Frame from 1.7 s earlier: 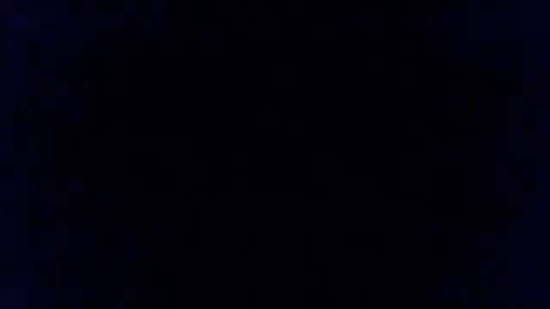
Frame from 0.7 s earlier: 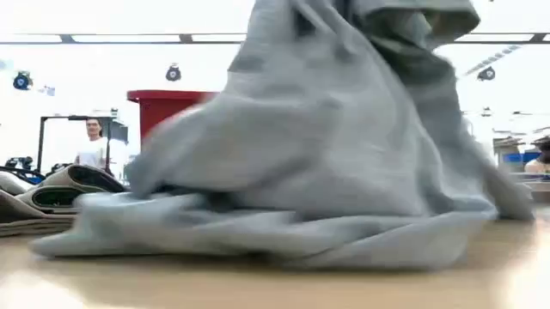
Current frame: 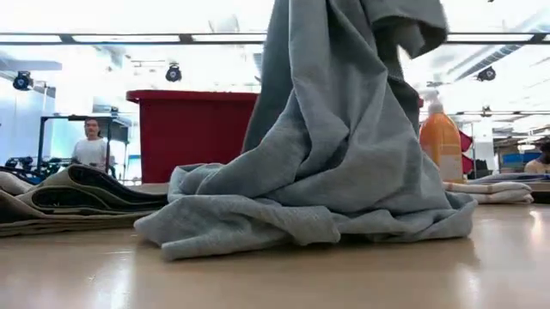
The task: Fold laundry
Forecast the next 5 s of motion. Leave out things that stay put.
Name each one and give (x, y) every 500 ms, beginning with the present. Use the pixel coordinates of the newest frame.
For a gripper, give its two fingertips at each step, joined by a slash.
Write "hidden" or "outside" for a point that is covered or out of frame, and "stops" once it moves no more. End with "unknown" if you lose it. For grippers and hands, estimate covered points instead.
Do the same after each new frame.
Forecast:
gray t-shirt: (333, 146) (336, 145) (338, 144) (339, 144) (338, 145) (337, 146) (341, 144) (329, 147) (324, 154) (366, 154) (352, 150)

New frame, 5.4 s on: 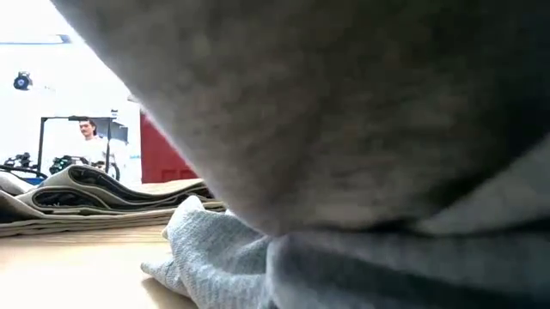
gray t-shirt: (352, 150) (392, 165) (396, 164) (392, 163) (394, 166) (407, 179) (418, 183) (403, 152) (387, 121) (390, 112) (417, 134)

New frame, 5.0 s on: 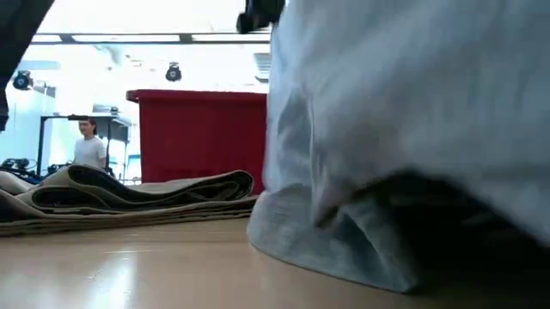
gray t-shirt: (417, 133) (415, 146) (414, 159) (411, 176) (430, 202) (434, 204) (434, 204) (434, 204) (434, 204) (437, 205) (433, 208)
folded khaki pants: (120, 202) (120, 202) (119, 202) (117, 202) (114, 202) (114, 202) (106, 200) (90, 198) (74, 196) stops
left gripper: (294, 26)/(289, 27) (286, 46)/(280, 47) (277, 66)/(272, 66) (273, 79)/(268, 79) (282, 86)/(242, 88) (208, 116)/(187, 114) (157, 131)/(151, 127) (137, 131)/(130, 127) (117, 130)/(110, 127) (275, 188)/(265, 188) (308, 214)/(298, 215)
right gripper: outside outside outside (456, 172)/(463, 173) (466, 185)/(484, 186) (439, 155)/(449, 156) (418, 131)/(423, 132) (405, 115)/(410, 116) (391, 99)/(397, 101) (390, 116)/(396, 117) (403, 156)/(410, 157)

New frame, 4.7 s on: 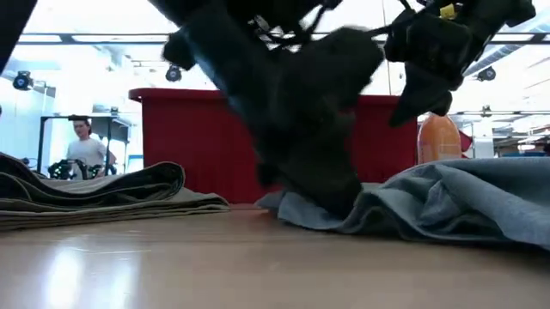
gray t-shirt: (438, 206) (428, 210) (408, 214) (392, 220) (378, 226) (364, 232) (354, 234) (344, 235) (335, 236) stops
left gripper: (354, 216)/(344, 218) (268, 213)/(258, 213) (193, 220)/(183, 220) (162, 222)/(152, 222) (142, 222)/(131, 221) (121, 222)/(111, 221) (177, 204)/(168, 203) (253, 182)/(245, 182) (328, 160)/(322, 160) (274, 185)/(267, 185) (220, 209)/(212, 209)
right gripper: (389, 124)/(395, 126) (414, 184)/(423, 185) (418, 199)/(427, 199) (416, 186)/(423, 186) (413, 169)/(420, 170) (410, 151)/(416, 153) (416, 144)/(425, 149) (424, 139)/(437, 148) (431, 134)/(449, 148) (461, 165)/(484, 173) (490, 196)/(518, 197)

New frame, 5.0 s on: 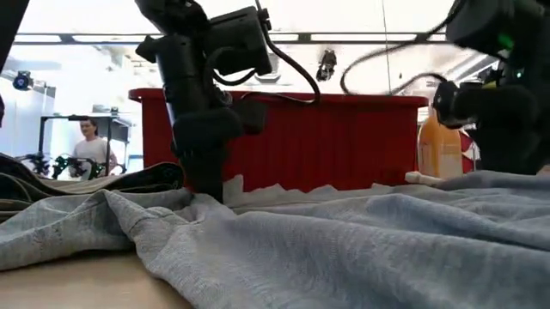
gray t-shirt: (335, 236) (335, 236) (342, 228) (343, 226) (342, 228) (342, 229) (342, 229) stops
left gripper: (220, 209)/(212, 209) (222, 209)/(214, 209) (225, 210)/(217, 210) (228, 210)/(220, 210) (229, 211)/(222, 211) (231, 211)/(224, 211) (233, 211)/(227, 211) (236, 211)/(229, 211) (257, 191)/(250, 191) (333, 167)/(326, 167) (361, 178)/(354, 179)
right gripper: (490, 196)/(518, 197) (475, 177)/(485, 179) (399, 128)/(407, 131) (369, 106)/(391, 114) (407, 129)/(437, 138) (469, 175)/(495, 180) (502, 175)/(521, 179) (529, 162)/(539, 166) outside outside outside

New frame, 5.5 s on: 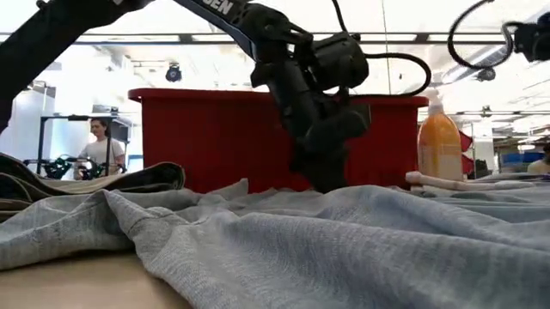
left gripper: (345, 201)/(336, 201) (342, 201)/(333, 201) (342, 201)/(333, 201) (342, 201)/(333, 201) (342, 201)/(333, 201) (333, 201)/(325, 201) (312, 201)/(303, 201) (321, 198)/(311, 199) (356, 194)/(342, 197) (359, 193)/(346, 196) (343, 195)/(332, 196)
right gripper: outside outside (476, 63)/(498, 78) (461, 149)/(469, 154) (467, 191)/(475, 192) (455, 200)/(463, 201) (439, 183)/(446, 185) (435, 179)/(444, 181) (438, 191)/(453, 195) (449, 193)/(463, 197) (464, 189)/(473, 191)

